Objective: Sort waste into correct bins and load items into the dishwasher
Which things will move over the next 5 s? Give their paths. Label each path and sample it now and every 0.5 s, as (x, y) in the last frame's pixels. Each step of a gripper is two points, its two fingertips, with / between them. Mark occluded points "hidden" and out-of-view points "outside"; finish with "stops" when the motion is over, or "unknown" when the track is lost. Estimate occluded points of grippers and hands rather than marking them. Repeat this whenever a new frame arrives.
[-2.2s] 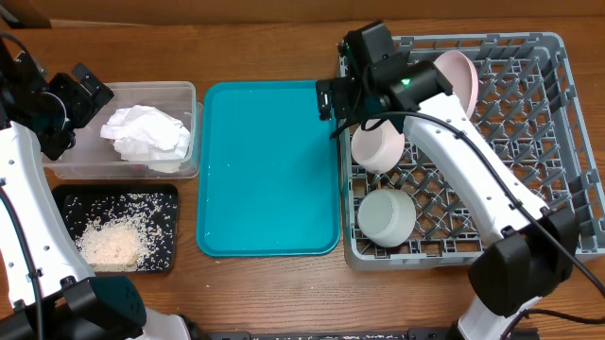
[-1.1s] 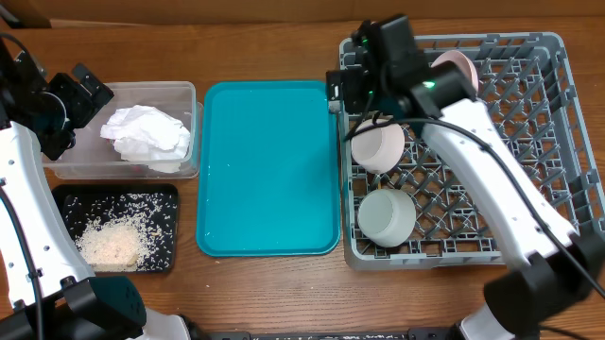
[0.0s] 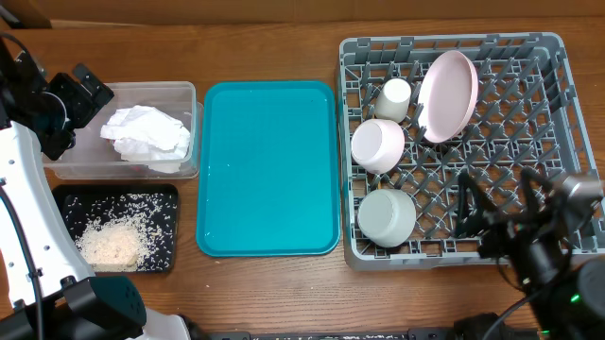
robot's left gripper: (76, 132)/(111, 92) (77, 132)/(112, 92) (77, 132)/(112, 92) (77, 132)/(112, 92) (77, 132)/(112, 92) (77, 132)/(112, 92) (77, 132)/(112, 92) (80, 120)/(123, 81) (134, 161)/(187, 138) (154, 214)/(200, 194) (159, 175)/(205, 175)
robot's right gripper: (460, 178)/(518, 172) (450, 184)/(492, 180) (432, 192)/(474, 192) stops

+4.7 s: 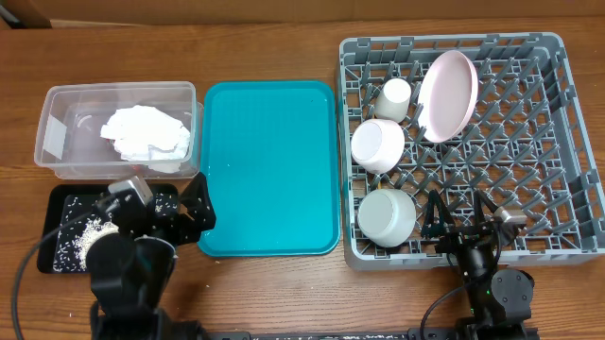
robot's left gripper: (155, 190)/(201, 177) (163, 182)/(208, 183) (164, 198)/(206, 192) (156, 204)/(204, 197) stops

